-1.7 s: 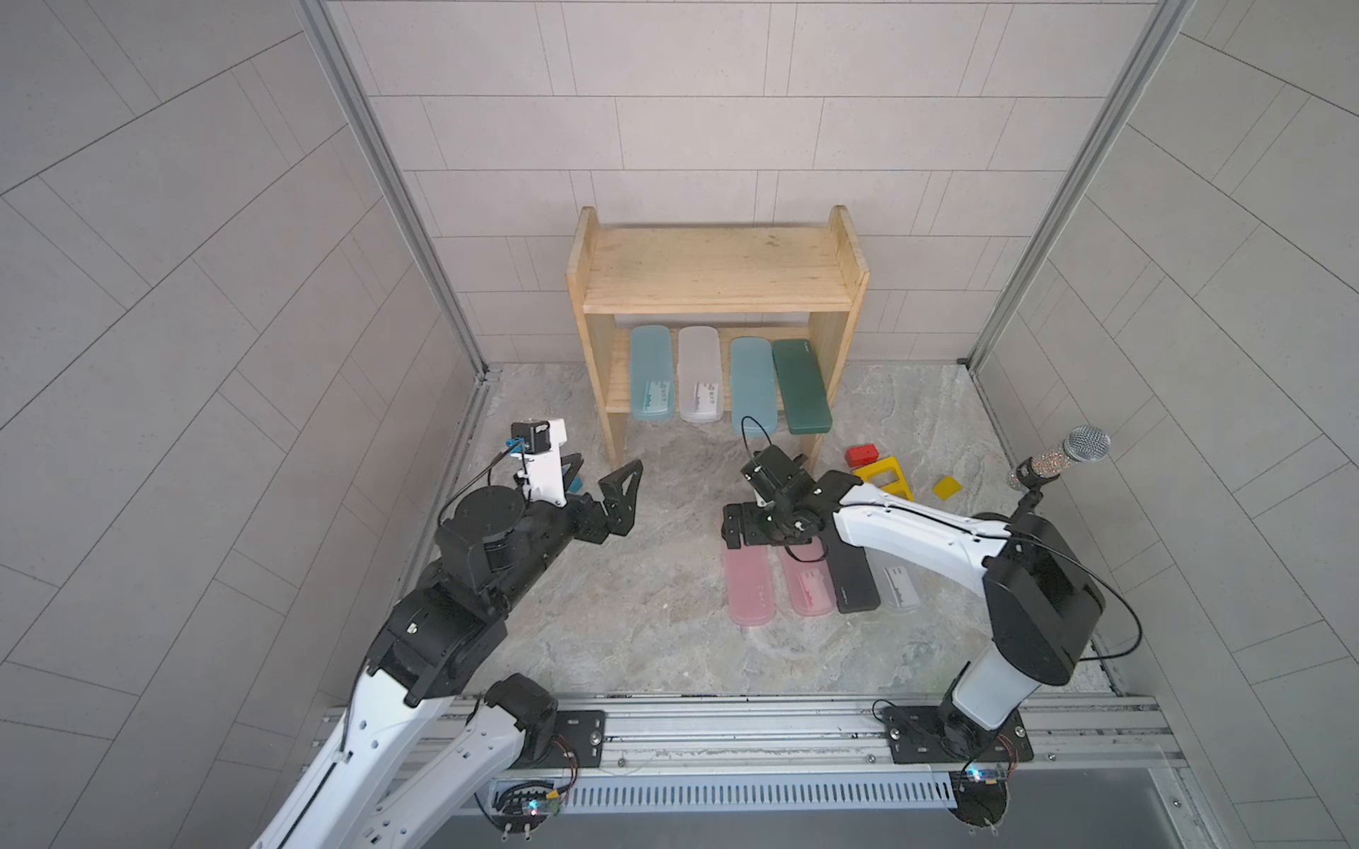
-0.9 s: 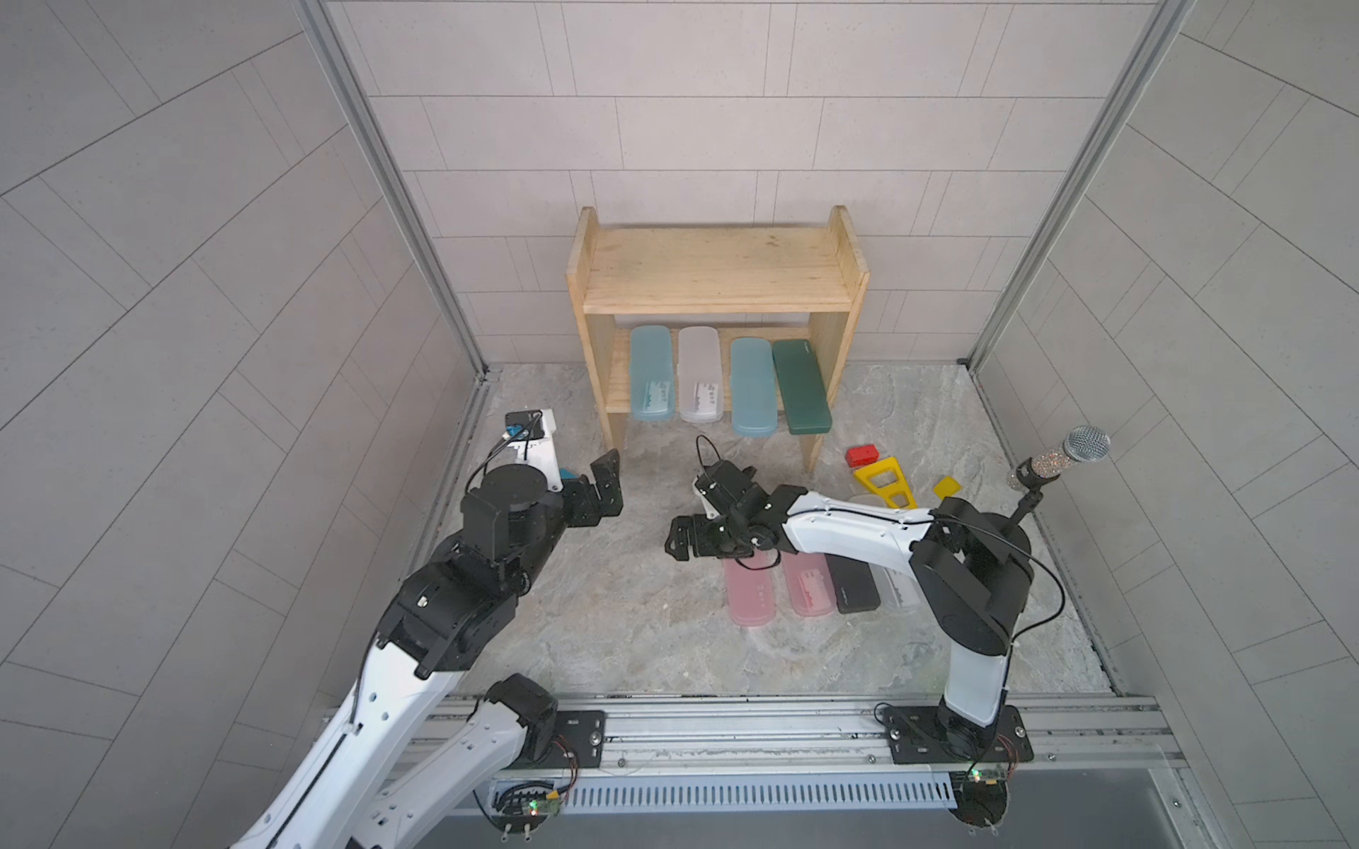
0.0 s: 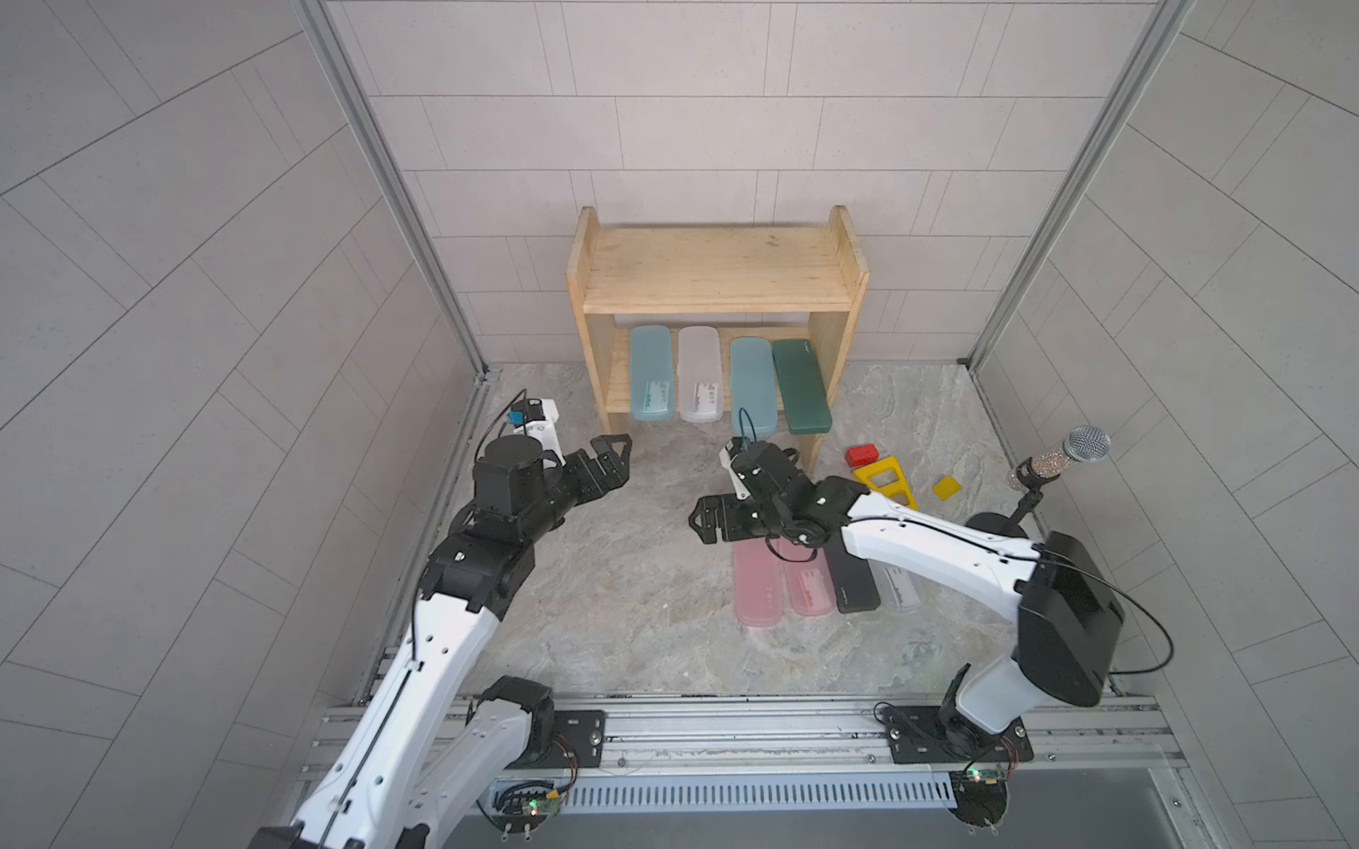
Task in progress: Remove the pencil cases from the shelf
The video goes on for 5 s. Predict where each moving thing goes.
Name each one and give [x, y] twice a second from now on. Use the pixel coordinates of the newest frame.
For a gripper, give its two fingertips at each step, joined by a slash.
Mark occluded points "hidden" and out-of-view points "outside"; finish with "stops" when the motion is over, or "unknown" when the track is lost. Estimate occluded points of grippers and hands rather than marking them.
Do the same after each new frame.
teal pencil case with label: [652, 371] [652, 371] [652, 371] [652, 371] [652, 371] [652, 371] [649, 368] [639, 376] [640, 398] [641, 412] [639, 416]
left gripper: [631, 437]/[605, 437] [641, 420]/[616, 416] [648, 405]/[627, 398] [649, 402]/[632, 395] [650, 396]/[634, 390] [650, 396]/[639, 391] [642, 395]/[637, 391] [629, 413]/[625, 409] [623, 455]/[619, 451] [622, 473]/[616, 469] [622, 479]/[616, 474]
right gripper: [688, 524]/[699, 503] [753, 528]/[765, 508] [801, 529]/[813, 510] [805, 529]/[816, 509] [812, 529]/[822, 509] [813, 530]/[824, 511] [818, 526]/[827, 507] [820, 494]/[828, 481] [724, 449]/[733, 438] [640, 441]/[646, 429] [615, 434]/[622, 421]

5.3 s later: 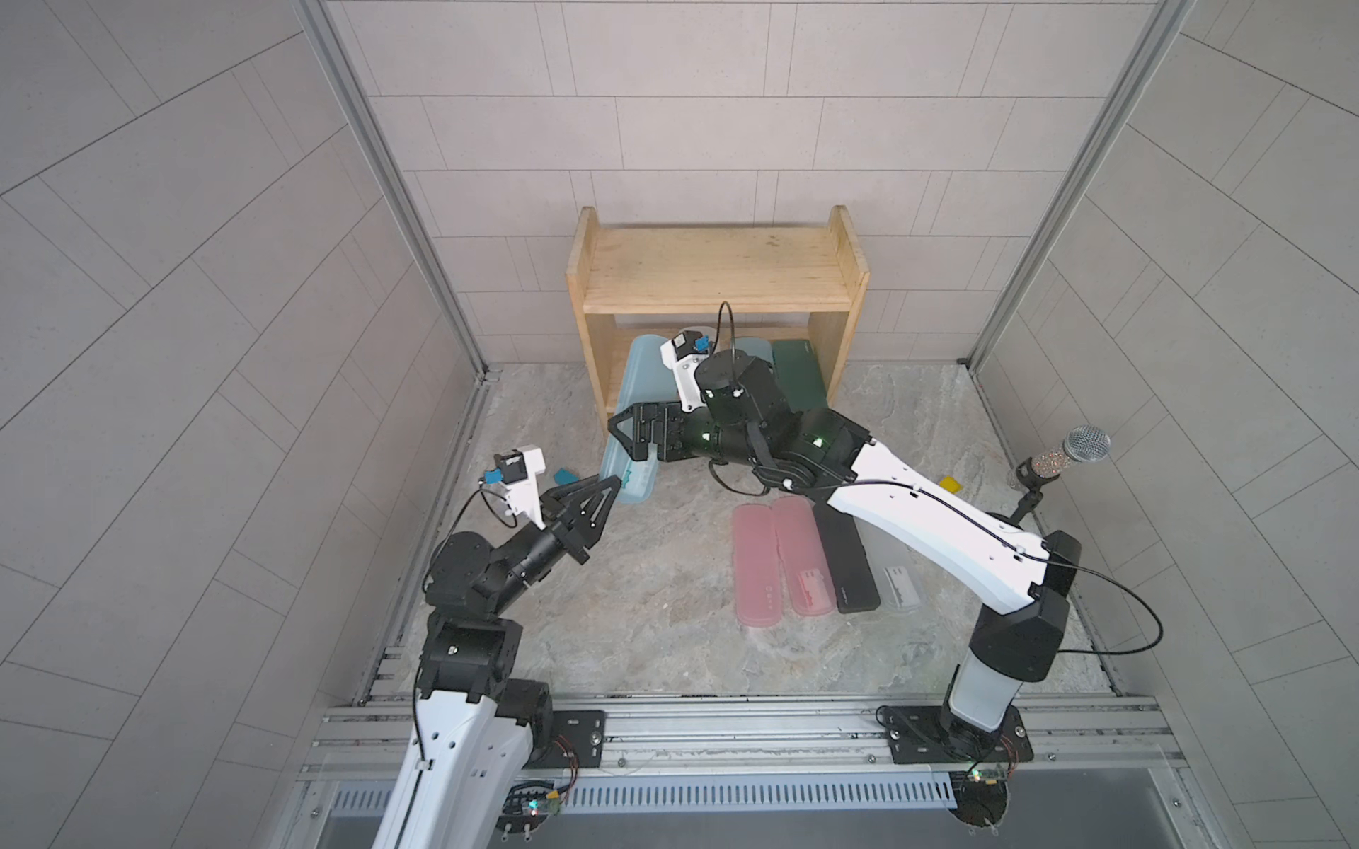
teal pencil case with label: [637, 418] [639, 422] [696, 485] [715, 561] [701, 569] stops
left gripper: [622, 482]/[616, 475] [625, 486]/[614, 479] [630, 482]/[596, 473] [626, 470]/[593, 474] [626, 474]/[597, 480] [624, 459]/[597, 464] [636, 443]/[610, 444] [671, 421]/[647, 416] [695, 400]/[675, 394] [707, 397]/[692, 389] [702, 399]/[696, 395]
right gripper: [607, 429]/[616, 416] [609, 433]/[616, 424] [666, 500]/[672, 490] [686, 573]/[690, 559] [673, 570]/[675, 549] [684, 550]/[689, 529] [735, 518]/[743, 500] [815, 485]/[826, 473] [825, 488]/[836, 475] stops

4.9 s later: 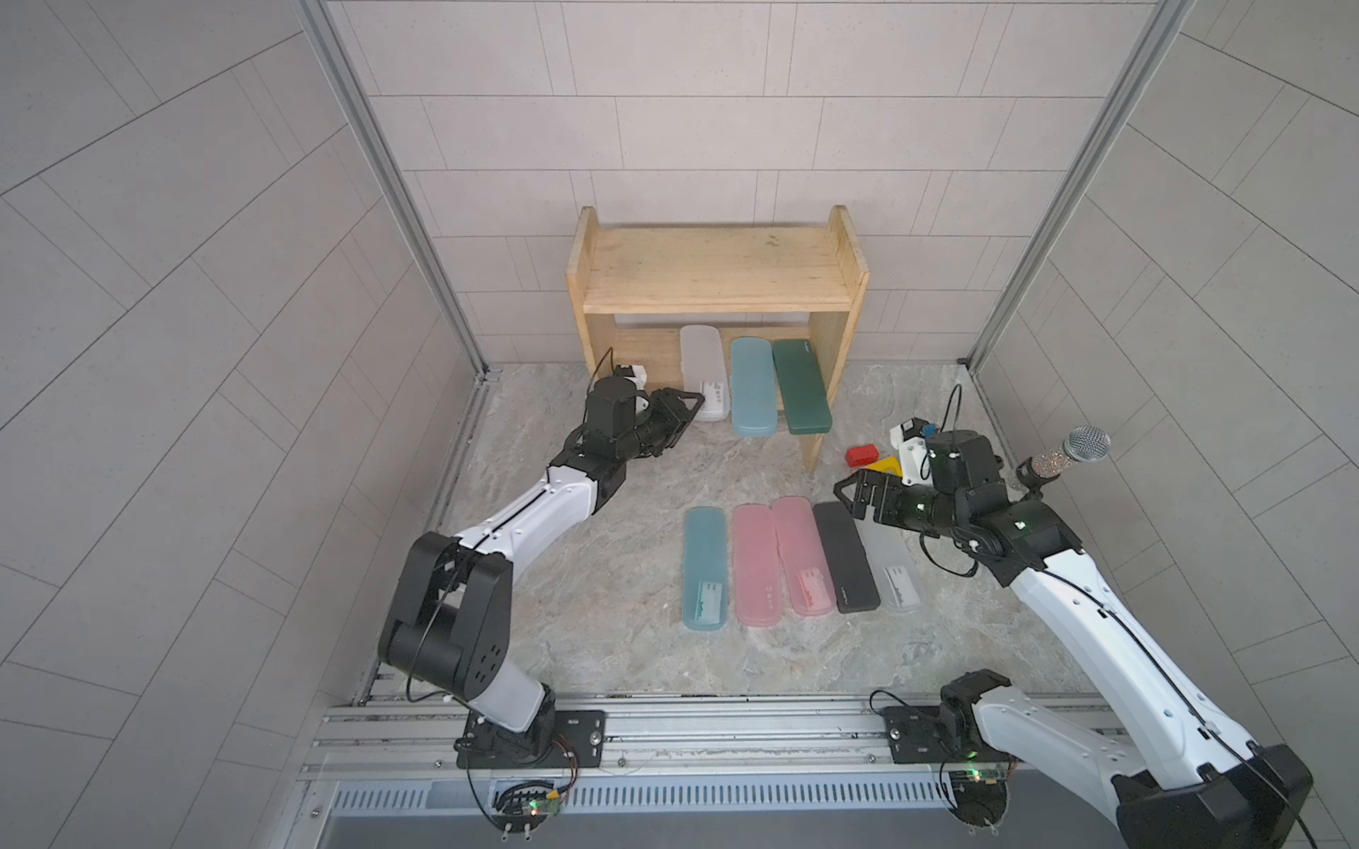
translucent white pencil case: [703, 371] [692, 376] [663, 414] [648, 429] [646, 431] [646, 435] [682, 467] [677, 545] [653, 562] stops
left gripper: [705, 397]/[699, 393] [690, 408]/[686, 403] [656, 469]/[650, 465] [641, 490]/[635, 486] [638, 494]/[631, 490] [637, 501]/[629, 495] [631, 492]/[590, 488] [622, 471]/[586, 480] [618, 484]/[586, 492] [615, 481]/[582, 488] [602, 457]/[564, 467]
right gripper: [835, 490]/[845, 478] [839, 482]/[849, 471] [747, 465]/[754, 454] [643, 446]/[652, 435] [625, 440]/[633, 430] [612, 439]/[616, 431] [650, 471]/[656, 463] [648, 548]/[652, 537] [627, 563]/[631, 549] [619, 565]/[627, 539] [574, 565]/[586, 537]

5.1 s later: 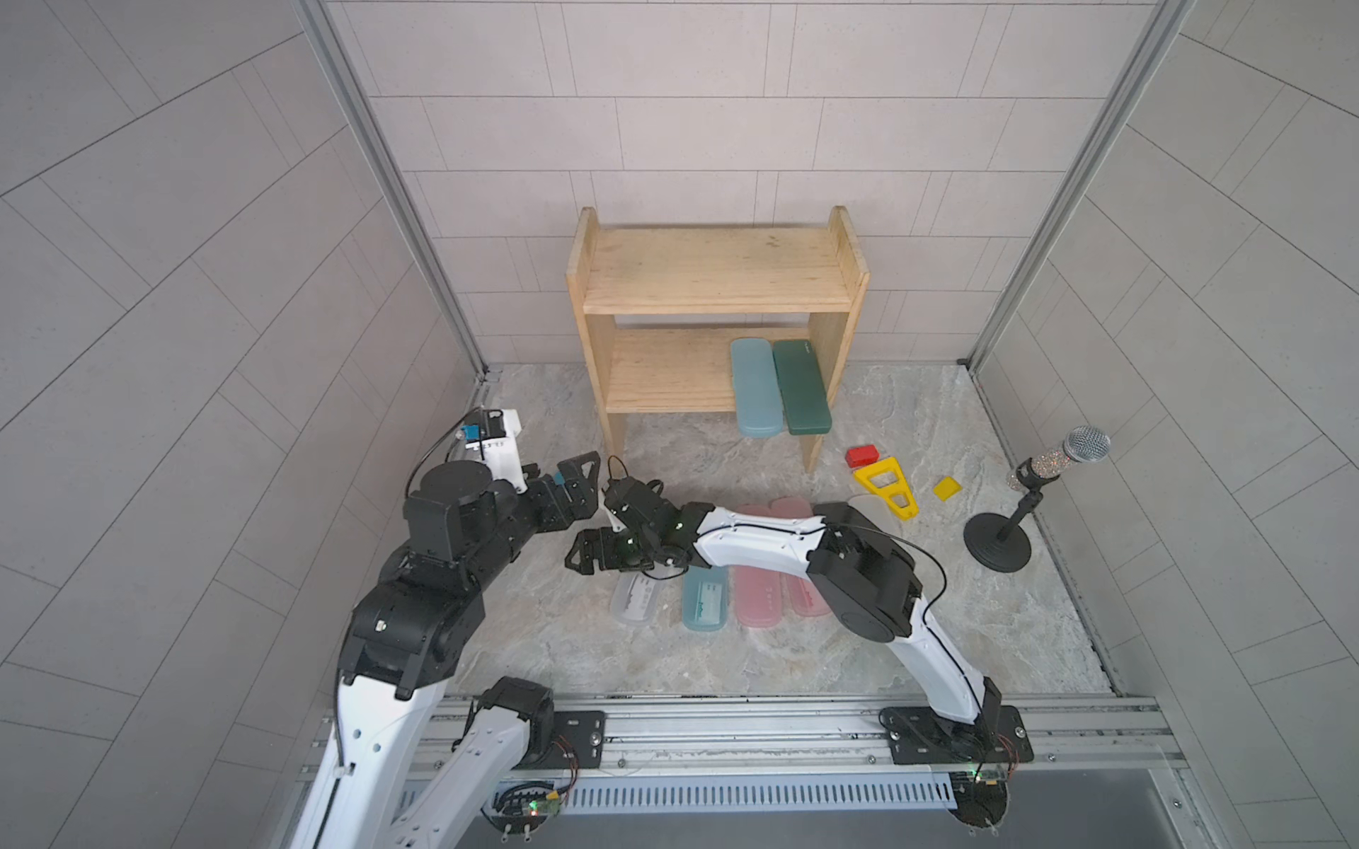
plain light blue pencil case: [756, 386] [756, 386] [756, 386] [756, 386] [756, 386] [756, 385] [757, 383] [758, 380] [734, 380] [696, 388] [665, 413]
left gripper: [599, 452]/[561, 463] [603, 460]/[566, 467] [622, 448]/[588, 449] [691, 427]/[660, 416] [752, 420]/[724, 405] [765, 408]/[742, 394] [766, 409]/[750, 399] [767, 410]/[758, 403] [743, 416]/[735, 411] [704, 432]/[698, 428] [673, 467]/[666, 463]
right gripper: [565, 565]/[578, 537] [578, 570]/[589, 543] [618, 547]/[630, 522] [792, 475]/[801, 456] [857, 469]/[870, 451] [861, 469]/[874, 452] [865, 469]/[878, 453] [869, 469]/[881, 454] [871, 468]/[883, 455] [858, 467]/[870, 455] [786, 472]/[796, 461]

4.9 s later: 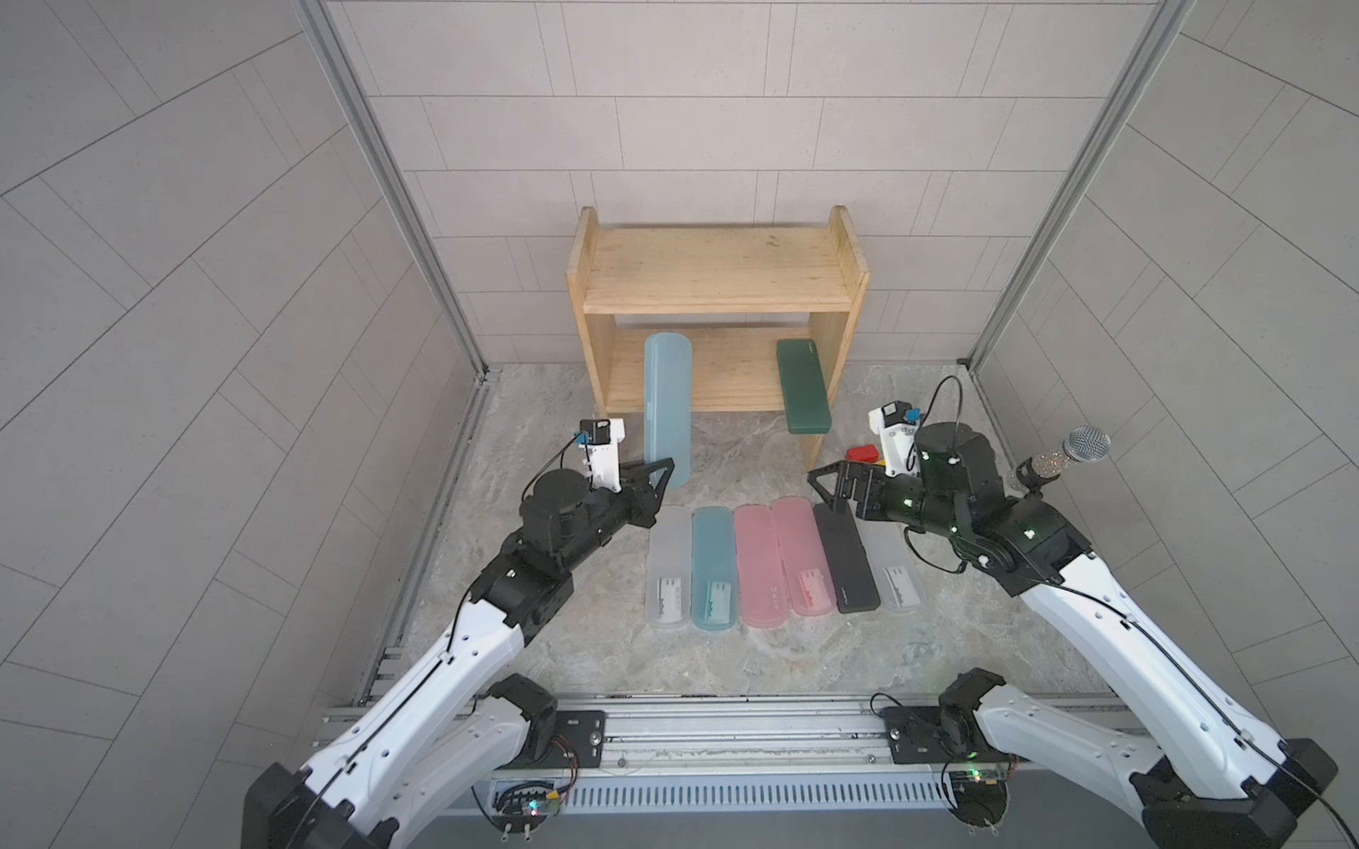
plain light blue pencil case: [667, 410] [656, 427] [651, 429] [648, 432] [649, 435] [670, 449] [704, 478] [663, 515] [618, 552] [620, 558] [622, 562]
left gripper: [675, 463]/[669, 458] [663, 484]/[656, 482] [658, 489]/[651, 484] [655, 492]/[648, 488] [656, 496]/[648, 492] [656, 493]/[624, 482] [644, 469]/[594, 464] [612, 443]/[574, 453] [597, 463]/[561, 471] stops
right gripper: [807, 478]/[818, 467] [701, 450]/[709, 439] [637, 446]/[644, 435] [623, 446]/[631, 435] [622, 447]/[629, 439] [643, 458]/[649, 450] [678, 484]/[683, 478] [638, 519]/[644, 510] [595, 554]/[599, 545] [597, 558]/[601, 548] [597, 558]/[607, 533]

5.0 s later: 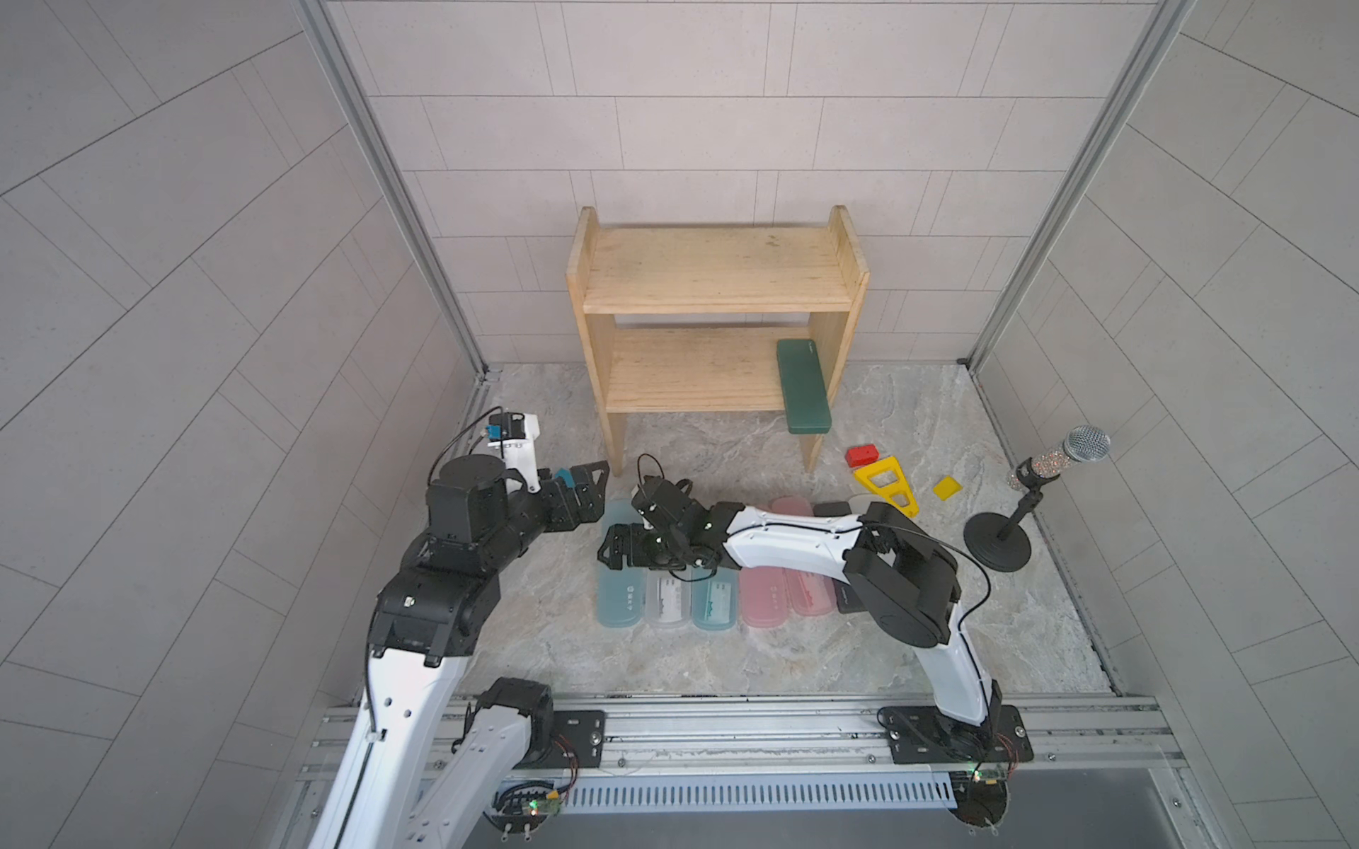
dark green pencil case: [803, 386] [803, 386] [803, 386] [803, 386] [803, 386] [803, 386] [803, 386] [803, 386] [798, 382] [777, 398] [726, 423]
left gripper: [607, 461]/[569, 469] [627, 430]/[589, 434] [715, 427]/[677, 420] [783, 426]/[751, 412] [805, 414]/[779, 399] [807, 410]/[784, 395] [807, 410]/[784, 395] [811, 414]/[794, 403] [806, 419]/[798, 413] [781, 440]/[775, 434] [727, 474]/[720, 470]
right gripper: [597, 558]/[607, 533] [682, 522]/[695, 502] [816, 493]/[831, 482] [867, 474]/[882, 462] [862, 463]/[879, 450] [862, 458]/[879, 446] [862, 461]/[879, 448] [862, 465]/[879, 452] [862, 461]/[879, 449] [843, 445]/[859, 435] [744, 444]/[757, 432]

